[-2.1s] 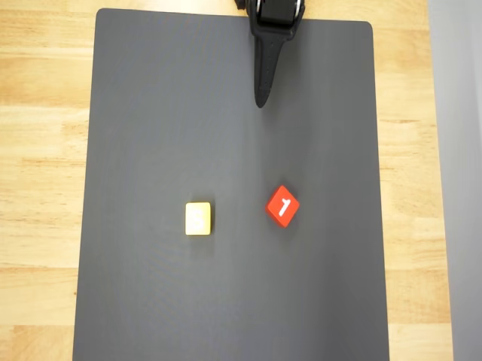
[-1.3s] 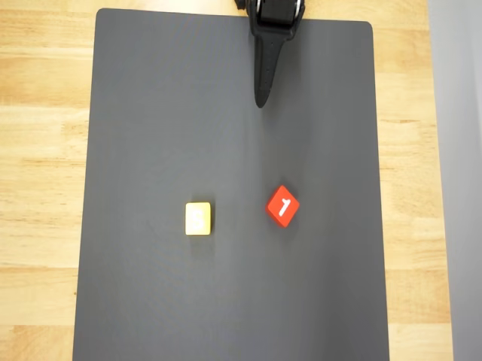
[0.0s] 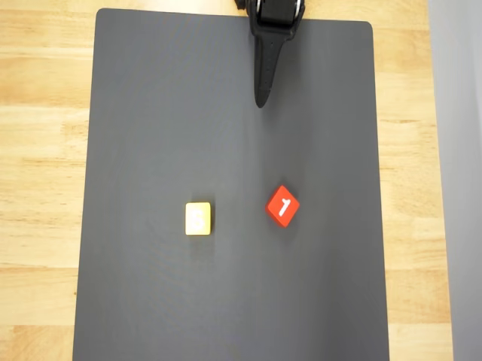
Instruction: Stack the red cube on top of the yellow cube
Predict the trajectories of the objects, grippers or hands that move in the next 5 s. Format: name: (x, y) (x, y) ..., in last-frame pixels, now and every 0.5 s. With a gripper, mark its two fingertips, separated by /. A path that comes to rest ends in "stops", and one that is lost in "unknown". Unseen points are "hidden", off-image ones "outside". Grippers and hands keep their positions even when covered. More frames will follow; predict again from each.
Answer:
black robot gripper: (261, 107)/(260, 103) (261, 107)/(260, 103) (260, 107)/(260, 103) (260, 106)/(259, 102) (264, 108)/(263, 104) (258, 115)/(255, 105) (263, 148)/(251, 121) (293, 201)/(269, 159) (300, 225)/(275, 184) (293, 228)/(273, 193) (291, 222)/(274, 196)

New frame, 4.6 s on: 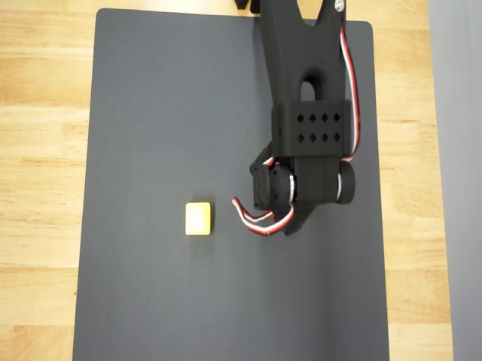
red cube: hidden hidden (270, 200) (216, 212) hidden hidden hidden hidden (198, 225) stops
black robot gripper: (291, 228)/(273, 194) (291, 220)/(274, 197) (286, 218)/(266, 191) (224, 233)/(209, 198) (193, 242)/(186, 208) (197, 244)/(190, 210) (216, 255)/(199, 212) (238, 270)/(209, 213) (258, 255)/(224, 198) (267, 140)/(256, 127) (272, 99)/(270, 96)

